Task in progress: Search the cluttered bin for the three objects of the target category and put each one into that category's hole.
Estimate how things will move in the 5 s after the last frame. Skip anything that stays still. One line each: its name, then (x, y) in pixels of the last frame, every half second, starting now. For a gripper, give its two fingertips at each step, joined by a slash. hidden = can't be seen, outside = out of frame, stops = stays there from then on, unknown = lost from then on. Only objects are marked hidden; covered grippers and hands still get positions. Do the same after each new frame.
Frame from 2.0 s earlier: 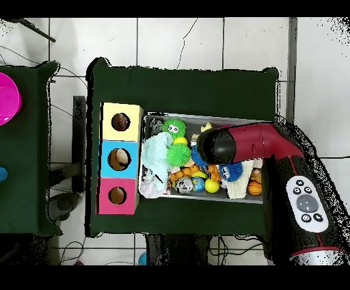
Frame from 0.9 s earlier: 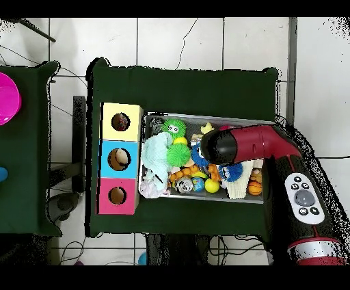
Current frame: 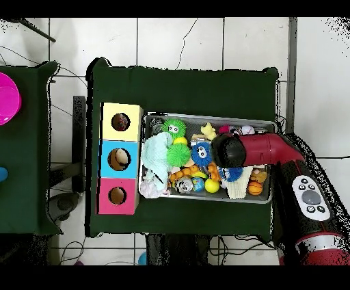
gripper: (220, 141)/(229, 135) (216, 137)/(225, 131) (212, 133)/(221, 127) (212, 134)/(221, 128) (210, 137)/(219, 132) (213, 141)/(222, 135) (218, 142)/(227, 137) (218, 142)/(227, 136) (221, 140)/(224, 138) (223, 138)/(223, 138) (224, 134)/(224, 134)

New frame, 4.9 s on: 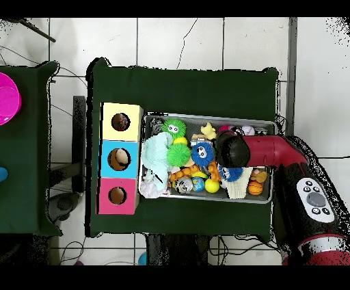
gripper: (225, 136)/(225, 136) (221, 129)/(221, 129) (219, 126)/(222, 124) (216, 128)/(227, 122) (215, 134)/(225, 128) (210, 141)/(219, 135) (208, 142)/(216, 137) (210, 139)/(219, 133) (216, 131)/(225, 126) (218, 128)/(227, 122) (216, 131)/(224, 124)

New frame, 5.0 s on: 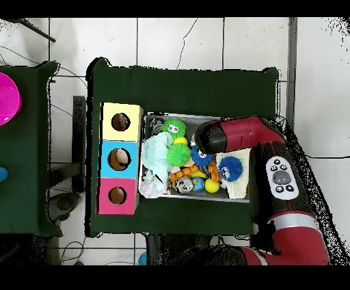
blue spiky ball: (231, 170) (231, 170) (231, 170) (231, 170) (231, 170) (231, 170) (231, 170) (231, 170) (233, 172) (240, 178) (247, 189)
gripper: (216, 131)/(224, 124) (217, 134)/(225, 127) (221, 141)/(229, 135) (221, 142)/(229, 135) (220, 141)/(228, 135) (224, 140)/(229, 137) (227, 139)/(227, 139) (227, 143)/(227, 143) (226, 155)/(226, 155) (225, 155)/(225, 155) (220, 158)/(223, 157)

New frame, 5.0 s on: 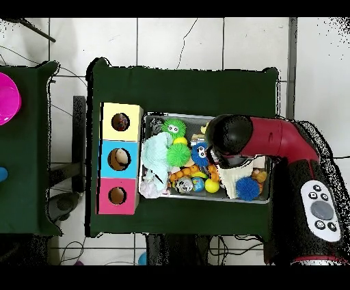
gripper: (217, 160)/(226, 157) (216, 161)/(227, 157) (222, 142)/(233, 138) (226, 128)/(237, 125) (214, 133)/(224, 128) (206, 138)/(216, 133) (205, 136)/(215, 132) (202, 133)/(212, 128) (199, 132)/(209, 127) (205, 124)/(215, 120) (213, 117)/(223, 113)

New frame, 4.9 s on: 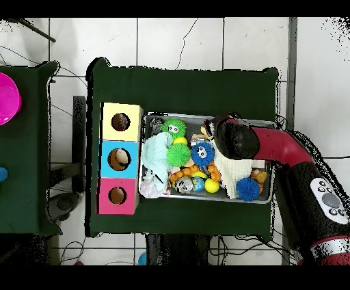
gripper: (207, 122)/(217, 118) (214, 117)/(224, 113) (211, 125)/(221, 119) (207, 136)/(215, 130) (209, 141)/(218, 135) (213, 138)/(222, 132) (217, 137)/(226, 131) (219, 135)/(228, 129) (222, 135)/(231, 129) stops

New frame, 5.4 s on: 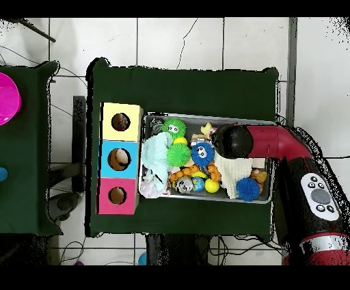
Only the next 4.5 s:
gripper: (219, 136)/(228, 131) (218, 136)/(227, 131) (216, 134)/(225, 129) (214, 132)/(223, 127) (212, 134)/(222, 129) (213, 136)/(222, 131) (215, 141)/(224, 136) (216, 142)/(224, 137) (221, 140)/(221, 140) (220, 139)/(220, 139)

